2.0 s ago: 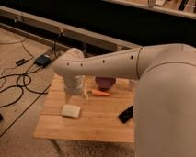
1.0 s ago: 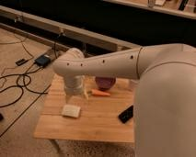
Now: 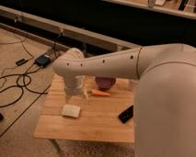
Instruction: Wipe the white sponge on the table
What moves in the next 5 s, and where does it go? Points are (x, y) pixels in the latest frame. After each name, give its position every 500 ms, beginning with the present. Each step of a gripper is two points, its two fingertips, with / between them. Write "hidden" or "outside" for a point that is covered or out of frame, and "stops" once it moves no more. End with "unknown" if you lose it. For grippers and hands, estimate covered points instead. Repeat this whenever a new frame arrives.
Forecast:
robot's right gripper: (68, 103)/(87, 101) (68, 103)/(87, 101) (69, 104)/(88, 102) (69, 108)/(87, 104) (69, 111)/(85, 106) (67, 113)/(83, 108) (67, 112)/(82, 107) (67, 112)/(82, 108) (71, 111)/(78, 109) (74, 109)/(76, 109) (77, 109)/(79, 109)

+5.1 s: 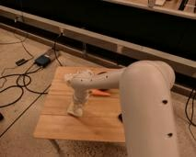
white sponge: (76, 110) (81, 113) (89, 114) (90, 107) (90, 100) (85, 98) (77, 100) (72, 105) (72, 114) (78, 119) (85, 121)
robot's right gripper: (78, 110)/(81, 109) (84, 113)/(87, 113) (93, 113)/(95, 114) (98, 108)/(100, 109) (95, 101)/(97, 101) (84, 95)/(86, 95) (77, 99)/(79, 99) (72, 107)/(75, 107) (75, 116)/(77, 115) (86, 121)/(88, 121) (94, 122)/(97, 122)

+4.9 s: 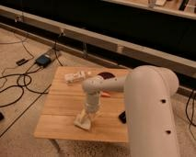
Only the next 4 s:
white sponge: (83, 122) (94, 117) (98, 110) (93, 101) (84, 98) (80, 102) (79, 106) (77, 108) (78, 109)
robot's right gripper: (93, 122)/(95, 122) (100, 117)/(103, 117) (103, 109)/(105, 109) (95, 101)/(98, 100) (84, 98)/(86, 98) (79, 104)/(85, 103) (72, 108)/(90, 105) (71, 109)/(89, 105) (73, 106)/(92, 104)

